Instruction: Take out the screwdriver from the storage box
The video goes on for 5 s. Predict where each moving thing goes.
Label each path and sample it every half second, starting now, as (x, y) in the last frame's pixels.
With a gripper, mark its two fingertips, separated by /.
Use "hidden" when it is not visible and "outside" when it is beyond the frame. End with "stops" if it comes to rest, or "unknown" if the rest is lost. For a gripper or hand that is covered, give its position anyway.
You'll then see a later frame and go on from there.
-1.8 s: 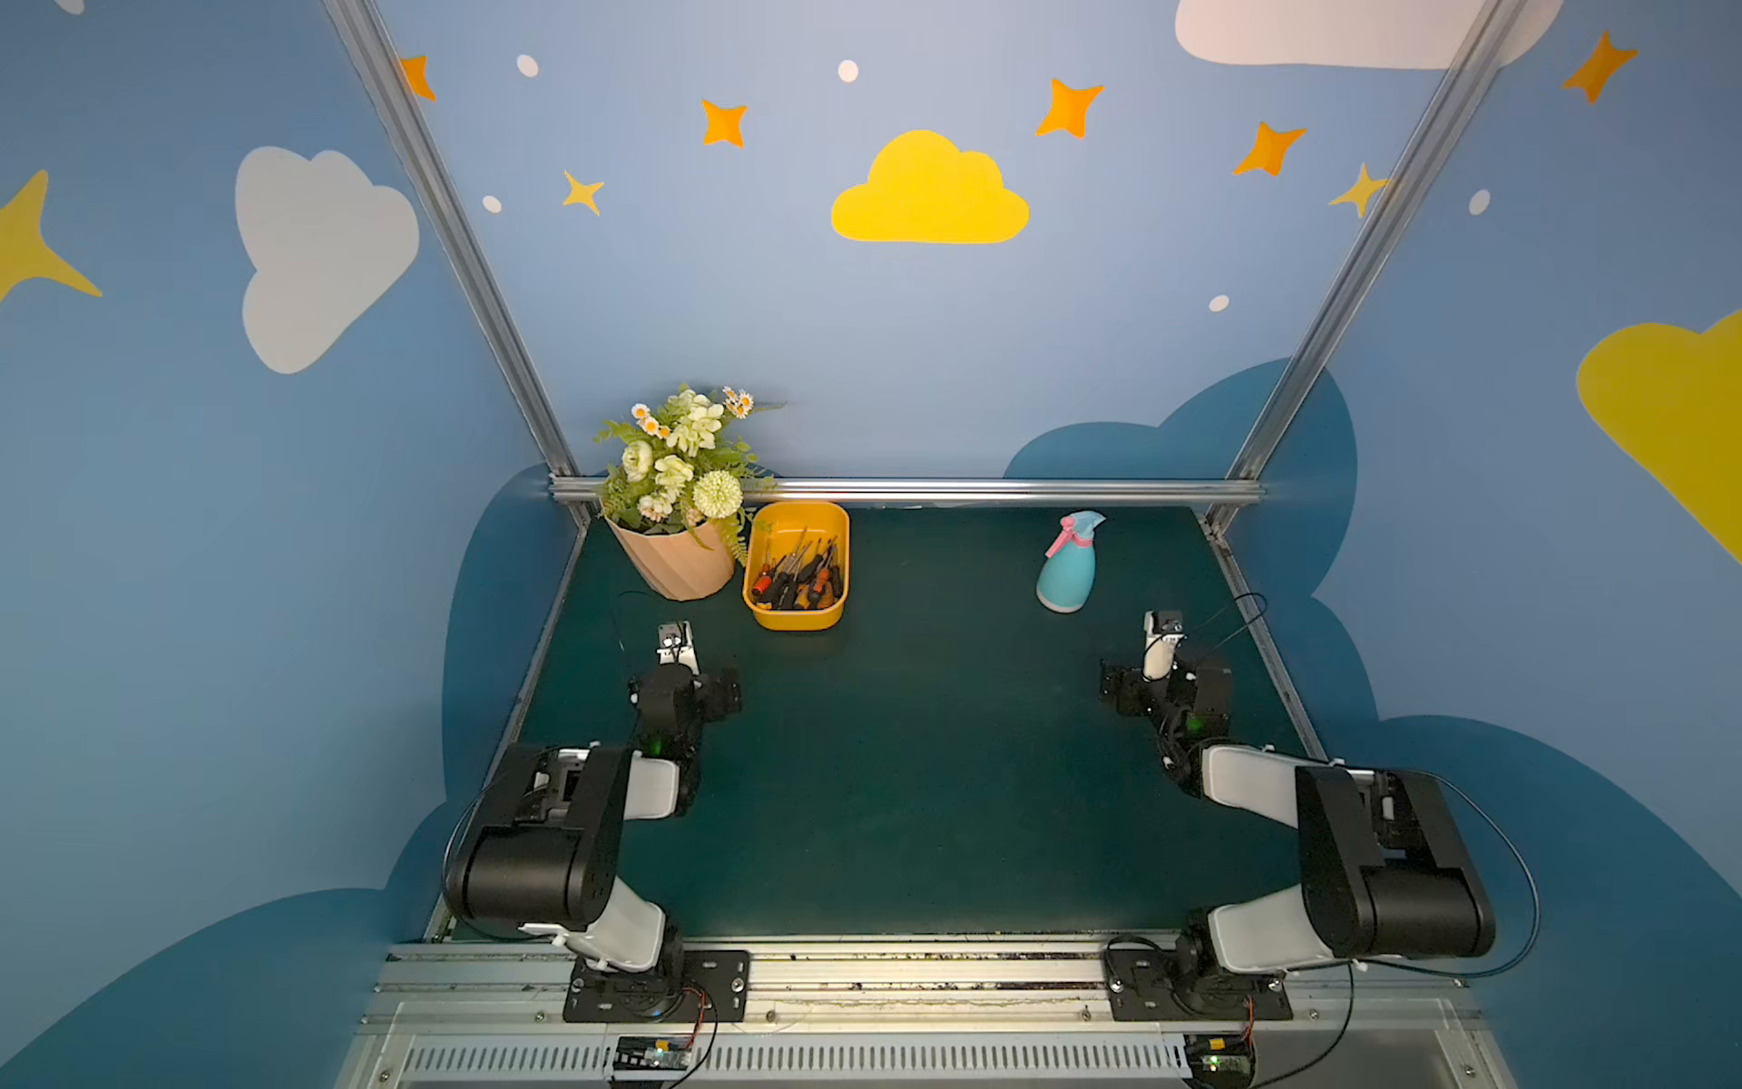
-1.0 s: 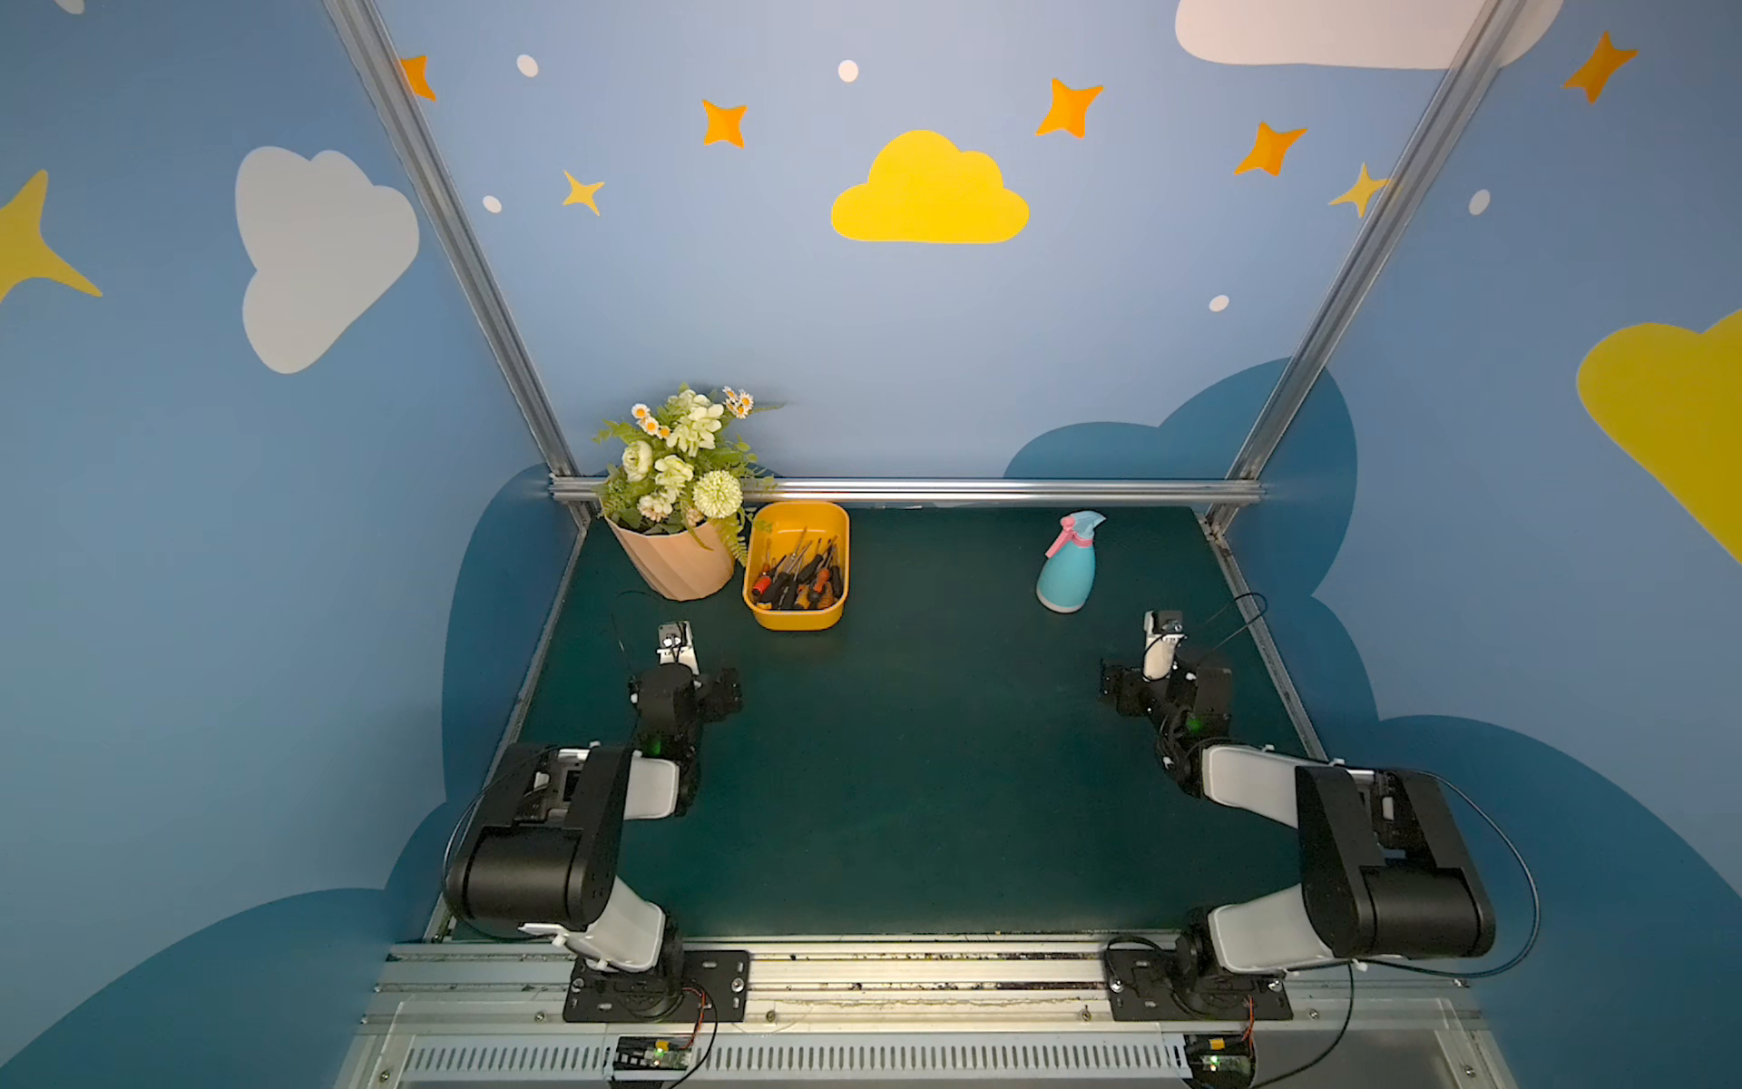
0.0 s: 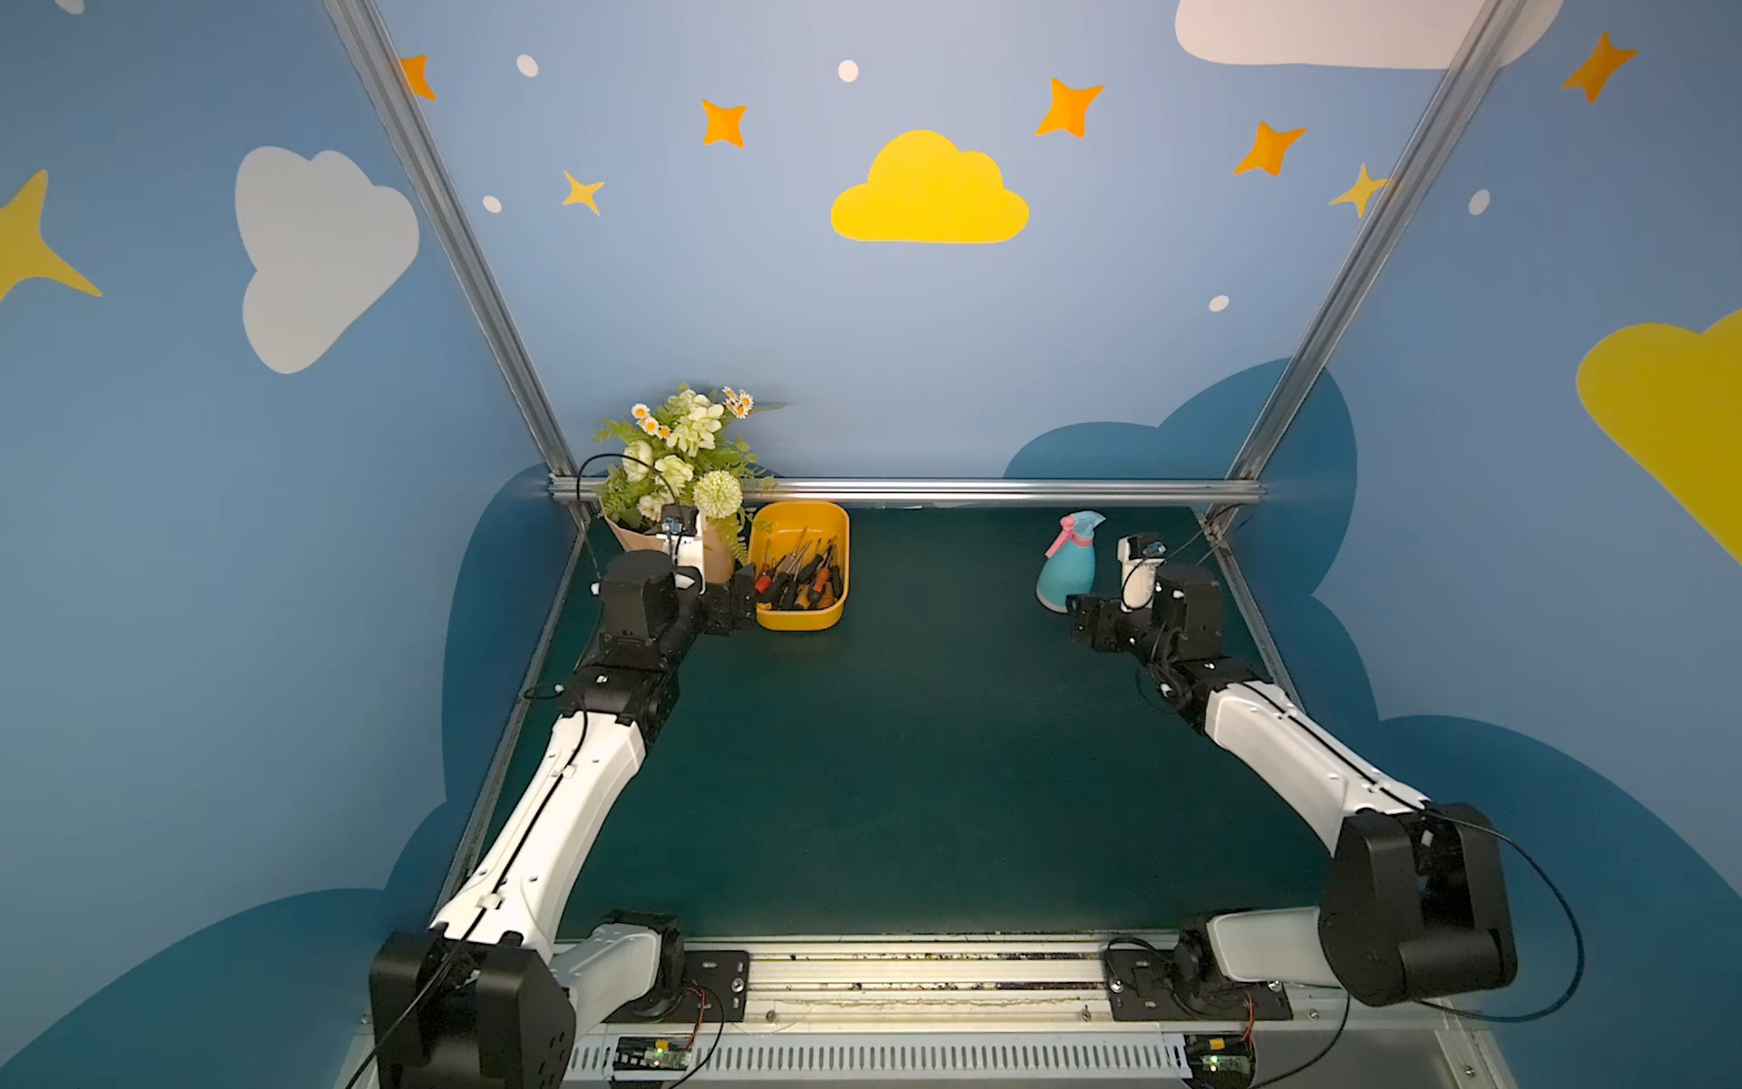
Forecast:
yellow storage box: (797, 564) (797, 564) (797, 564) (797, 564) (797, 564) (797, 564) (797, 564) (797, 564) (797, 570) (800, 581) (830, 613)
left gripper: (757, 585)/(757, 610) (781, 591)/(779, 617) (804, 597)/(802, 623) (817, 599)/(814, 626) (821, 605)/(817, 633) (846, 577)/(843, 611) (879, 560)/(874, 593) (867, 569)/(851, 591) (863, 585)/(842, 598) (866, 604)/(843, 609) (898, 642)/(874, 647)
right gripper: (1070, 604)/(1070, 629) (1045, 624)/(1046, 649) (1020, 643)/(1022, 670) (1012, 649)/(1014, 676) (1014, 650)/(1017, 677) (1017, 651)/(1020, 678) (1027, 655)/(1029, 682) (1031, 658)/(1034, 686) (1033, 662)/(1036, 689) (1034, 665)/(1037, 693) (1041, 673)/(1043, 701)

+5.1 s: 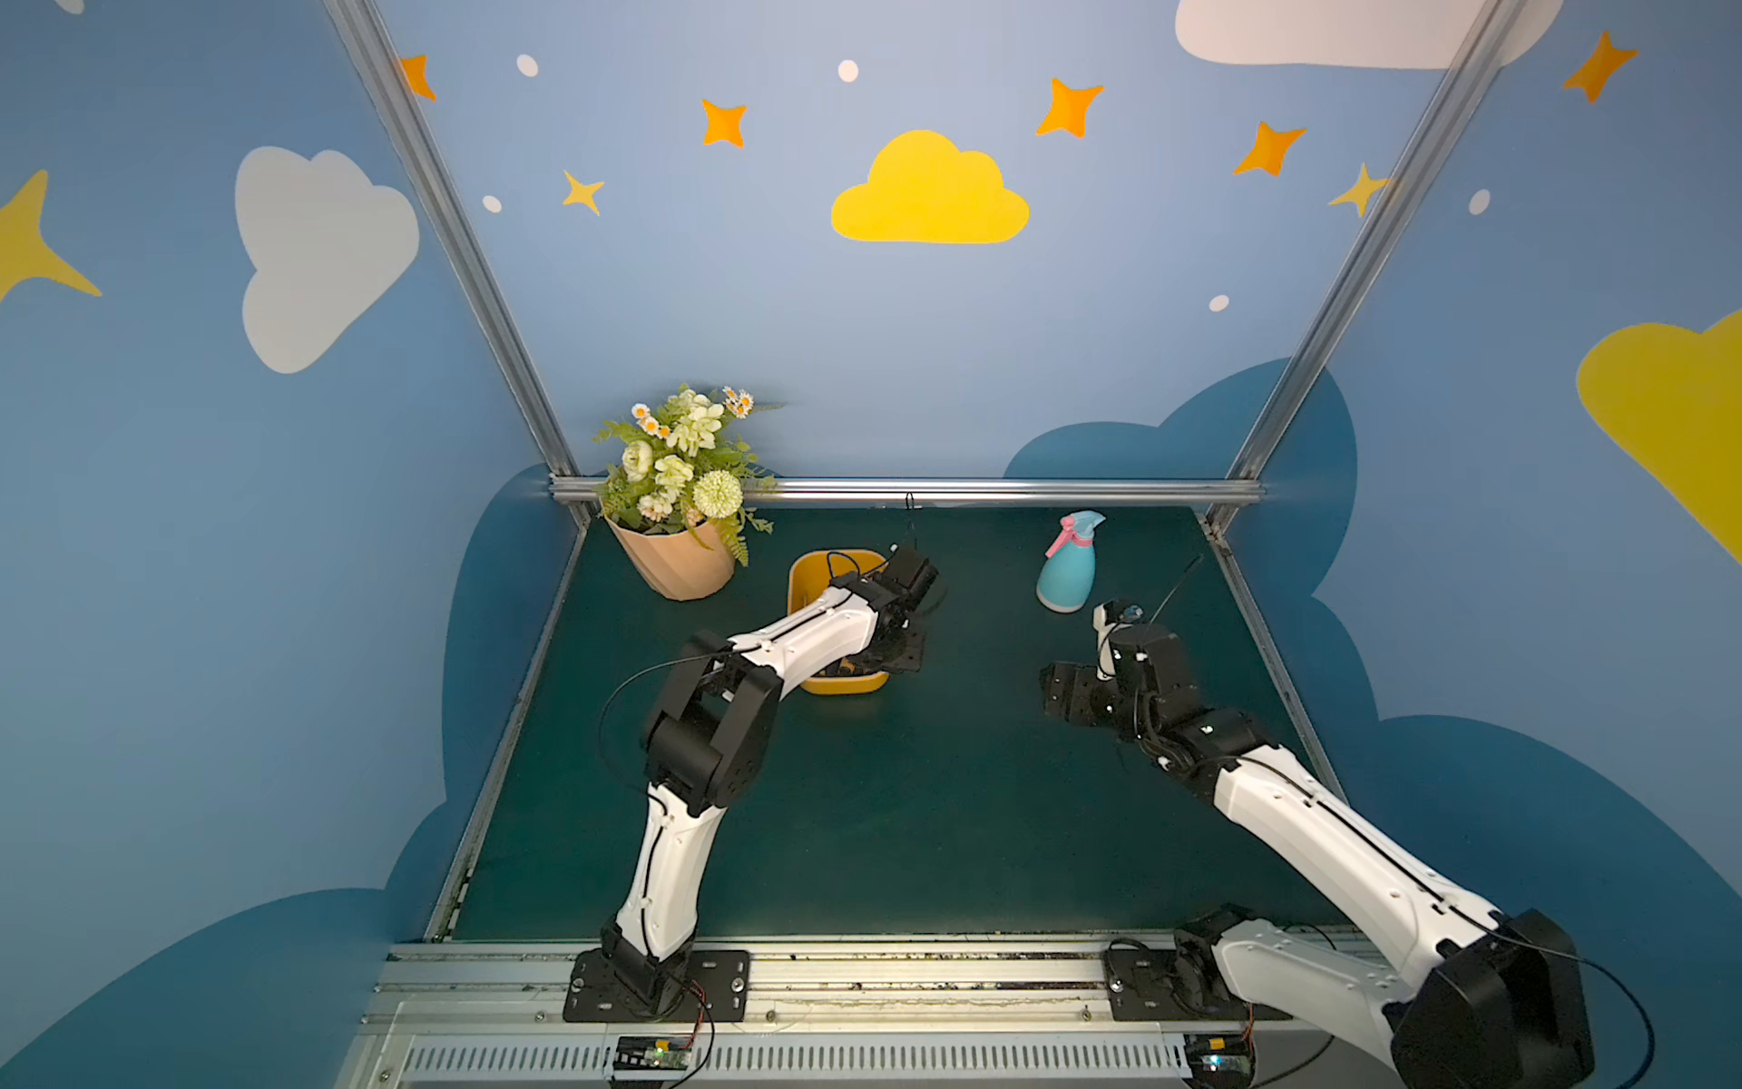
yellow storage box: (838, 621) (868, 643) (882, 651) (893, 656) stops
left gripper: (906, 651)/(882, 656) (936, 678)/(912, 683) (950, 683)/(925, 688) (976, 692)/(941, 696) (993, 662)/(972, 683) (923, 651)/(909, 679) (876, 667)/(857, 692) (852, 672)/(828, 685) stops
right gripper: (1042, 675)/(1045, 702) (1045, 686)/(1048, 713) (1045, 691)/(1048, 718) (1043, 695)/(1045, 722) (1045, 708)/(1048, 735) (1034, 699)/(1039, 726) (1002, 664)/(1010, 692) (939, 650)/(949, 679) (914, 646)/(929, 671) (905, 656)/(928, 672) (906, 663)/(928, 672)

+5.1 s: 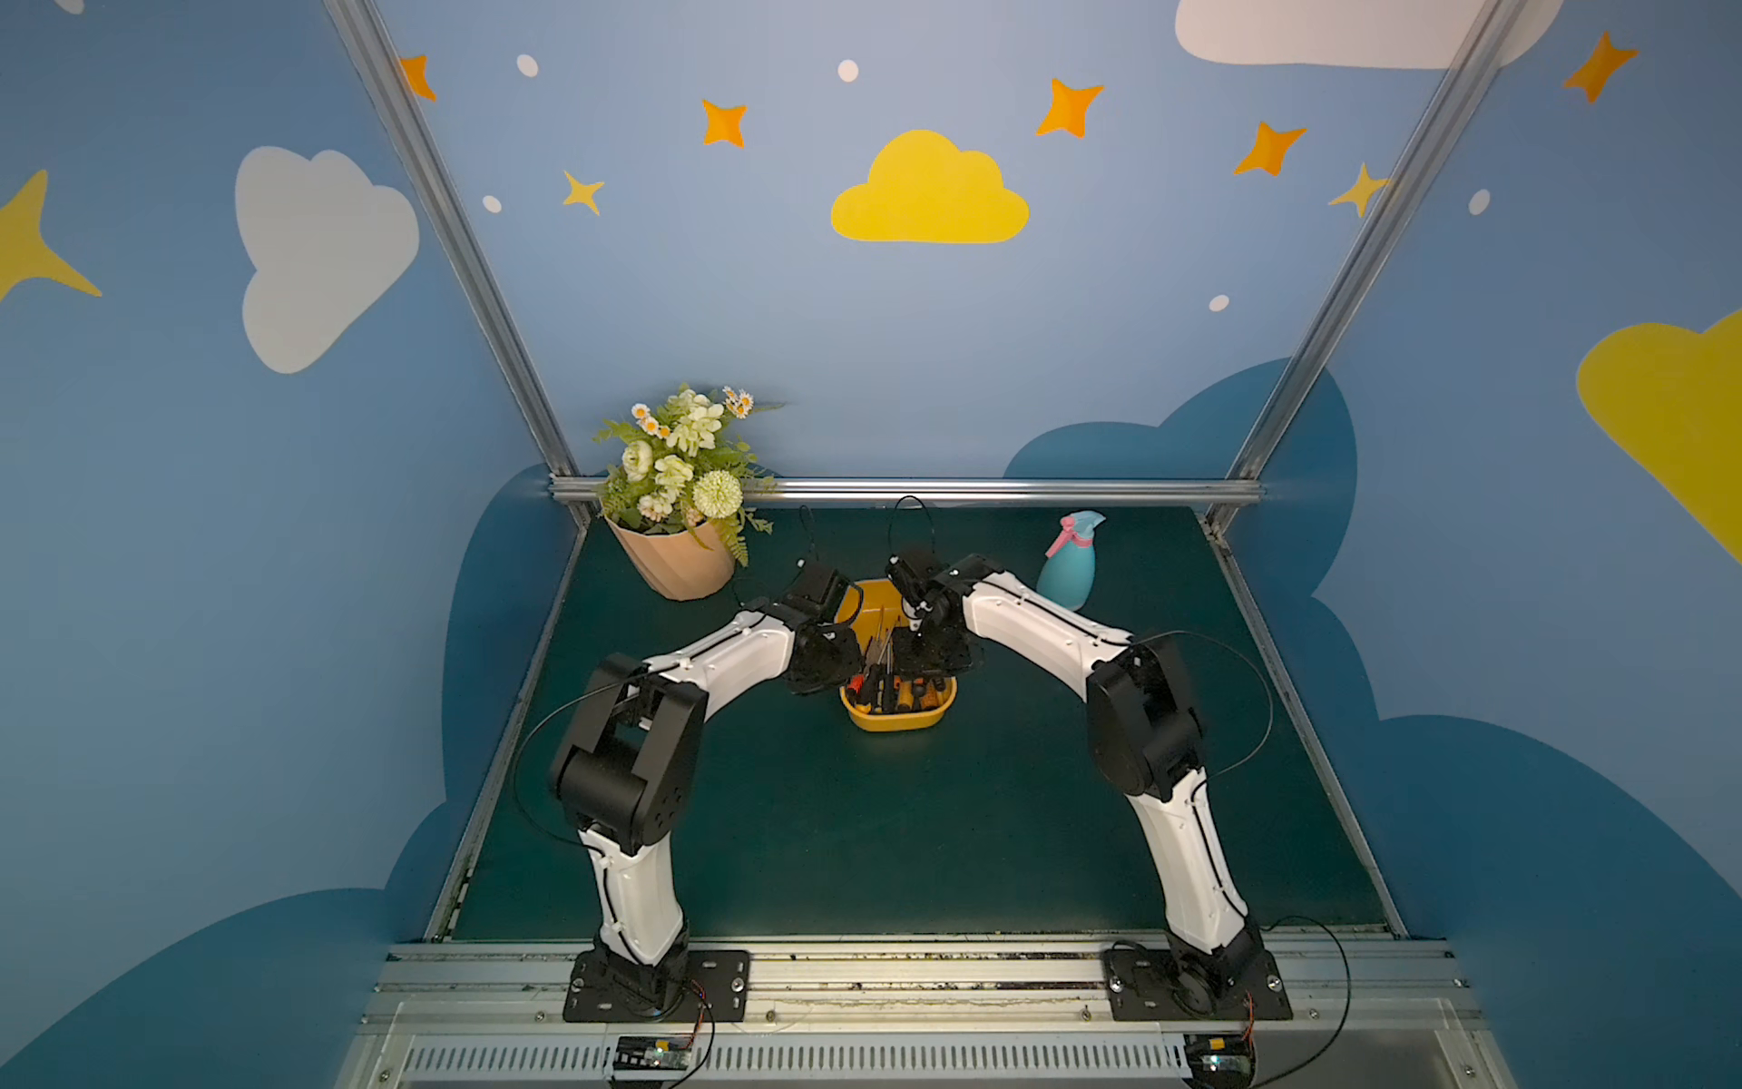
yellow storage box: (898, 653) (896, 653) (882, 653) (871, 659) (865, 665) stops
orange and black screwdriver: (923, 667) (920, 667) hidden hidden hidden hidden (1037, 702) stops
left gripper: (852, 670)/(833, 678) (852, 670)/(833, 678) (838, 670)/(819, 678) (827, 675)/(808, 683) (822, 684)/(803, 692) (819, 689)/(800, 697) (819, 689)/(800, 697) (819, 689)/(800, 697) (828, 683)/(795, 694) (832, 684)/(797, 695) (840, 688)/(807, 701)
right gripper: (906, 664)/(928, 672) (912, 664)/(925, 670) (915, 659)/(928, 667) (974, 678)/(988, 683) (1012, 701)/(1026, 704) (1029, 711)/(1043, 711) (1031, 715)/(1045, 715) (1029, 713)/(1045, 713) (1027, 710)/(1061, 707) (1011, 694)/(1049, 692) (962, 682)/(997, 682)

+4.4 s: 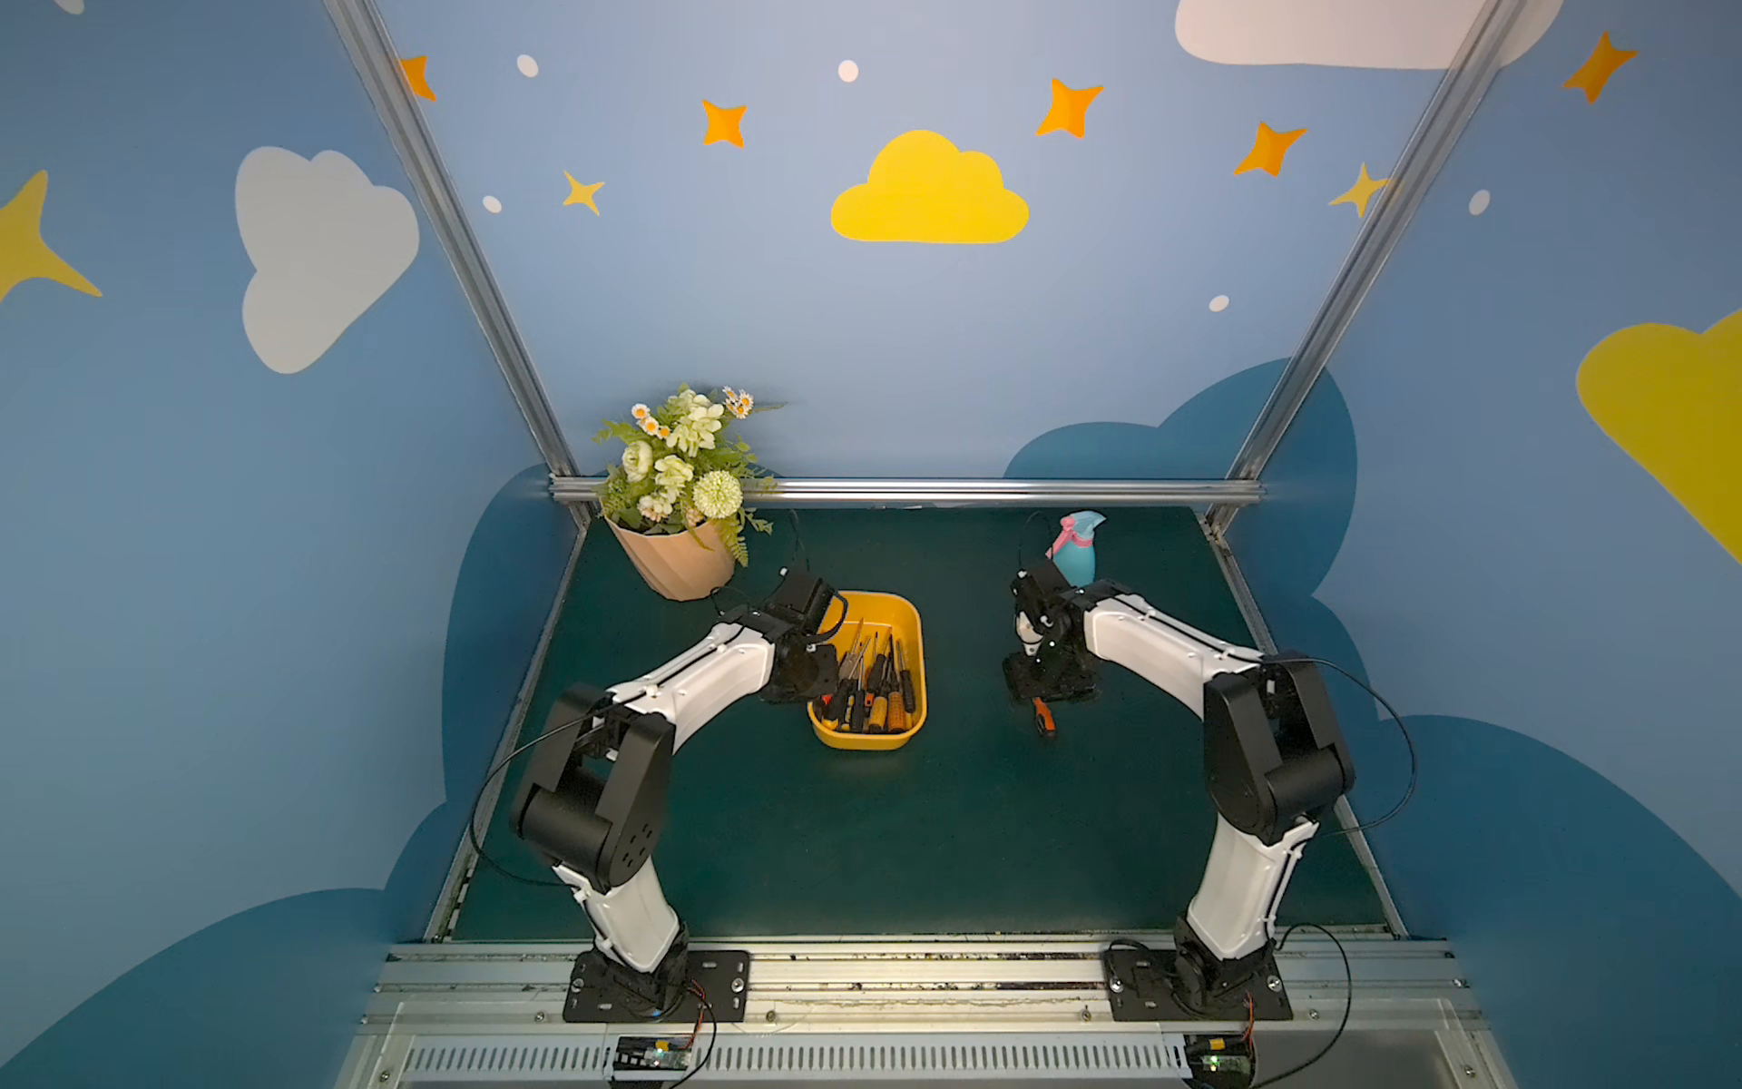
black-handled screwdriver: (882, 678) (888, 681) (894, 684) (898, 686) (898, 686) (898, 686) (898, 686) (898, 686) (901, 686) (904, 681) (929, 655)
left gripper: (830, 683)/(795, 694) (839, 688)/(805, 699) (847, 692)/(816, 705) (855, 689)/(825, 705) (847, 673)/(815, 690) (853, 639)/(820, 653) (849, 637)/(818, 648) (842, 642)/(823, 651) stops
right gripper: (1021, 697)/(1059, 694) (971, 684)/(1007, 684) (922, 672)/(956, 673) (896, 672)/(928, 675) (890, 680)/(920, 683) (890, 689)/(916, 692) (888, 692)/(913, 694) (887, 692)/(912, 694) (893, 692)/(906, 694) (896, 686)/(909, 689) (921, 662)/(935, 665)

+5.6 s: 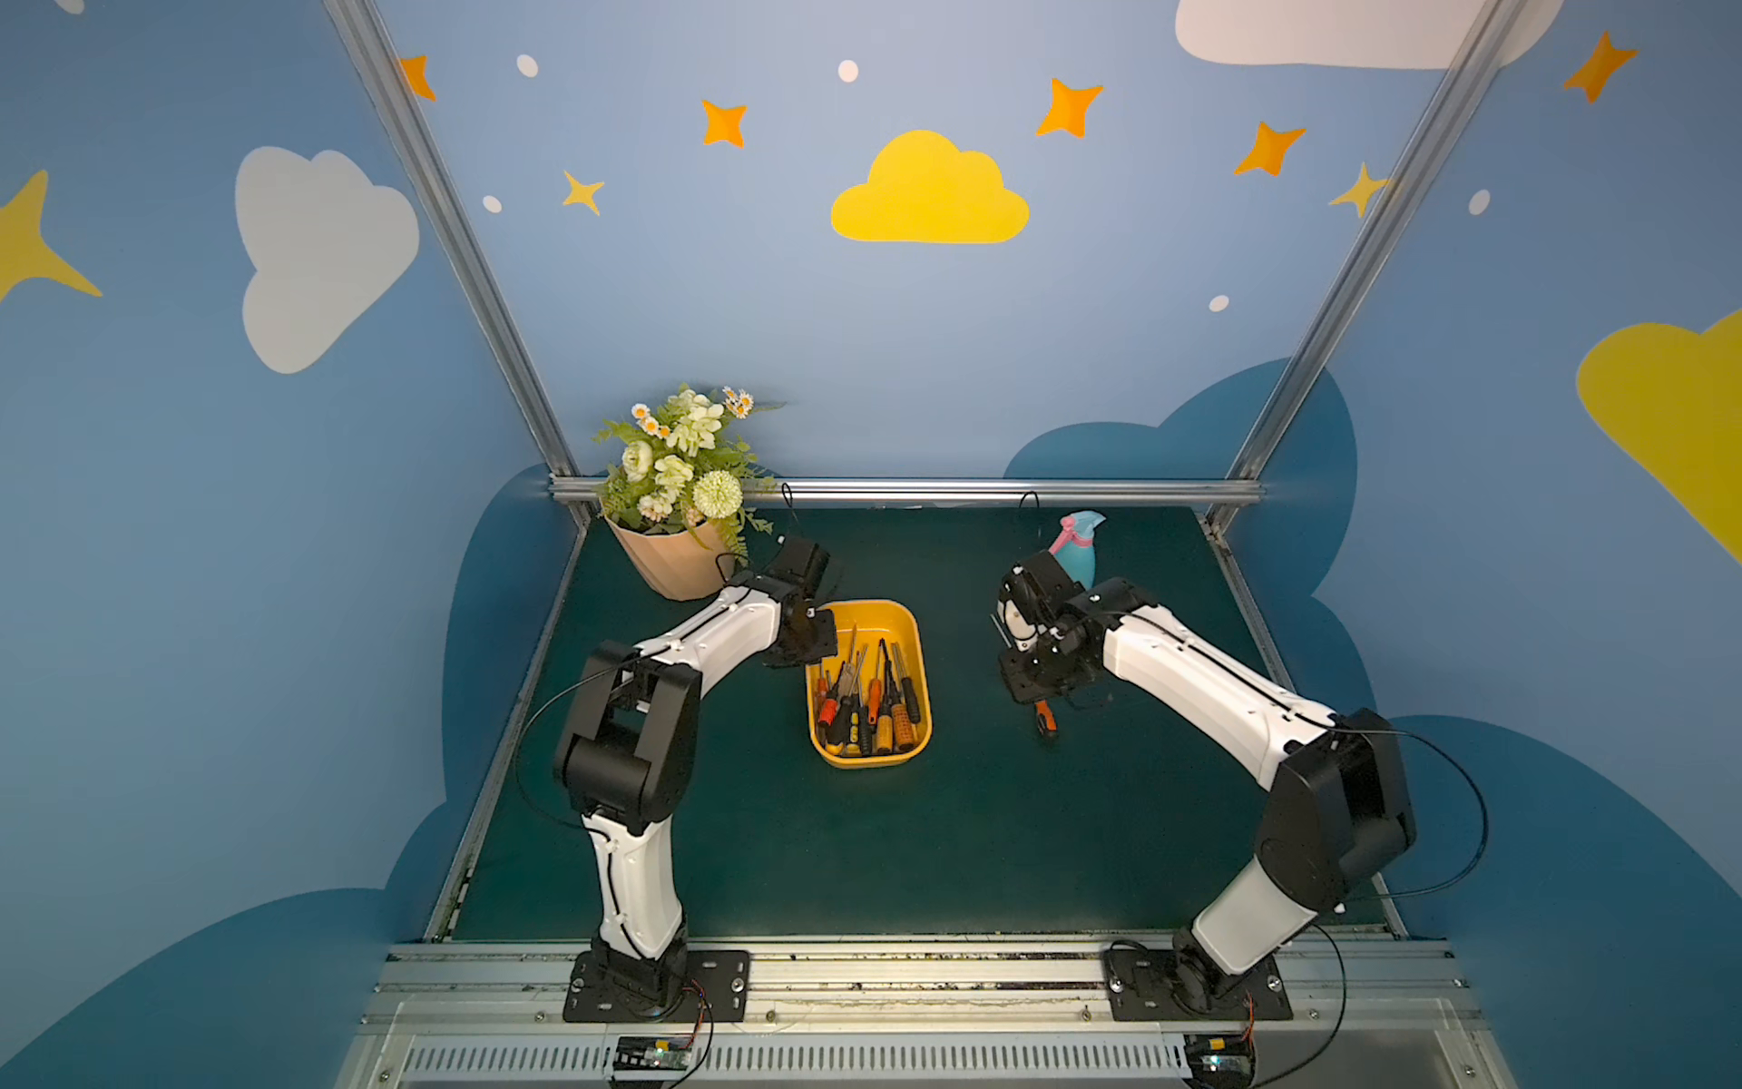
black-handled screwdriver: (1023, 675) (1051, 692) (1071, 698) (1068, 699) (1062, 696) stops
right gripper: (1018, 689)/(1032, 689) (1045, 708)/(1059, 705) (1066, 715)/(1080, 713) (1063, 717)/(1077, 715) (1059, 713)/(1073, 711) (1052, 713)/(1067, 710) (1049, 711)/(1070, 708) (1042, 697)/(1070, 694) (1020, 671)/(1049, 670) (936, 643)/(961, 651) (903, 689)/(928, 696)

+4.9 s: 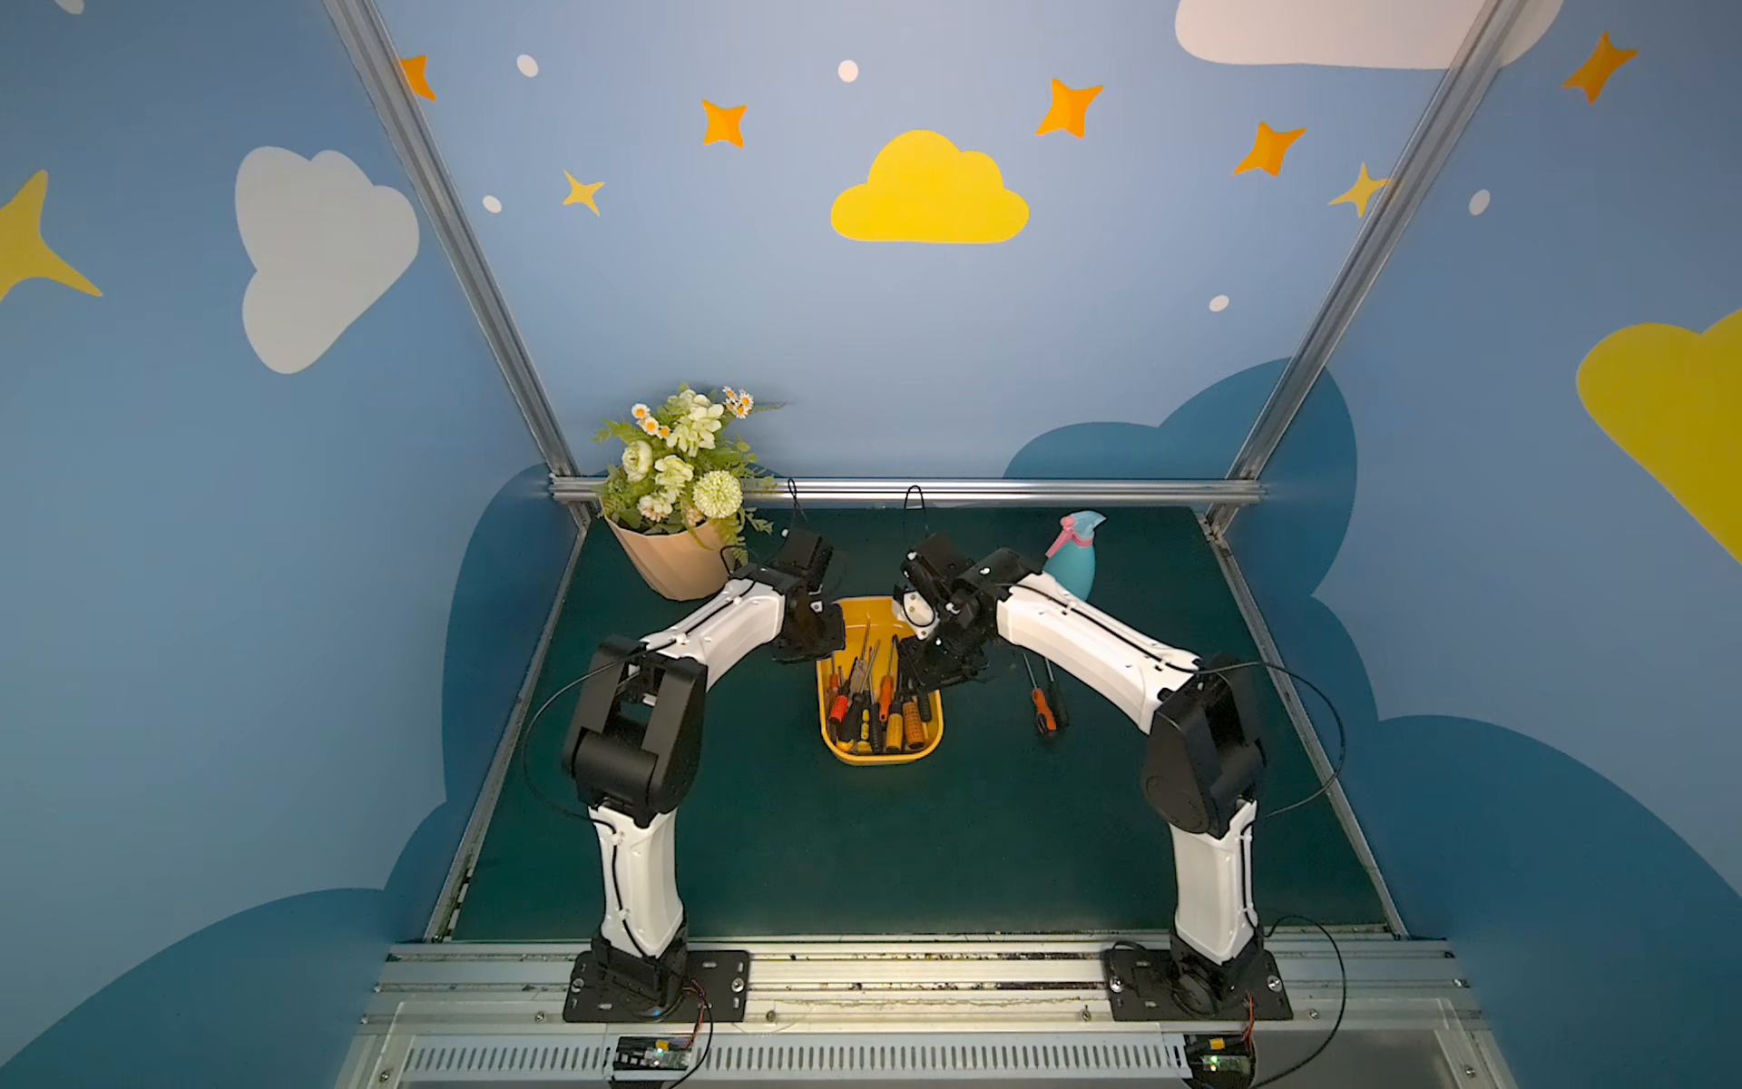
amber-handled screwdriver: (893, 711) (885, 727) (885, 730) (898, 725) (909, 702) (919, 680) (942, 660) (985, 671) (1003, 690) stops
right gripper: (906, 681)/(931, 689) (893, 713)/(920, 716) (884, 726)/(911, 729) (884, 728)/(908, 731) (897, 708)/(918, 711) (910, 688)/(928, 691) (934, 672)/(950, 674) (976, 684)/(994, 684) (995, 702)/(1014, 702) (1003, 705)/(1024, 704) (1004, 705)/(1029, 702)

